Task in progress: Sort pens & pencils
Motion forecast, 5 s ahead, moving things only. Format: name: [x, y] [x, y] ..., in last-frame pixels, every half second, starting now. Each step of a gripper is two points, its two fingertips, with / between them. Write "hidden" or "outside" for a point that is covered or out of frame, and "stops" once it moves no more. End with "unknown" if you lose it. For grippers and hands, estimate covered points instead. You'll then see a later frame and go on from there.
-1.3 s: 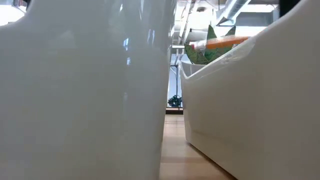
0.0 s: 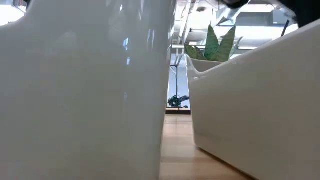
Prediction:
white plastic bin: [267, 101] [260, 104] [250, 109] stops
right gripper: [307, 62]/[318, 62] [253, 90]/[265, 90] [226, 100]/[238, 100] [233, 82]/[242, 80] outside outside outside outside [250, 8]/[252, 3] [258, 9]/[260, 3] [258, 11]/[260, 5]

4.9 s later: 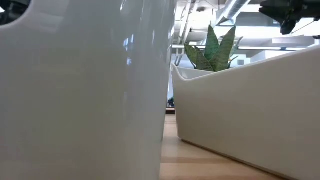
right gripper: [258, 10]/[260, 4] [258, 11]/[260, 5] [258, 12]/[260, 6] [259, 24]/[258, 19] [253, 45]/[251, 41] [249, 57]/[247, 52] [249, 59]/[247, 55] [249, 60]/[247, 57] [249, 62]/[247, 59] stops

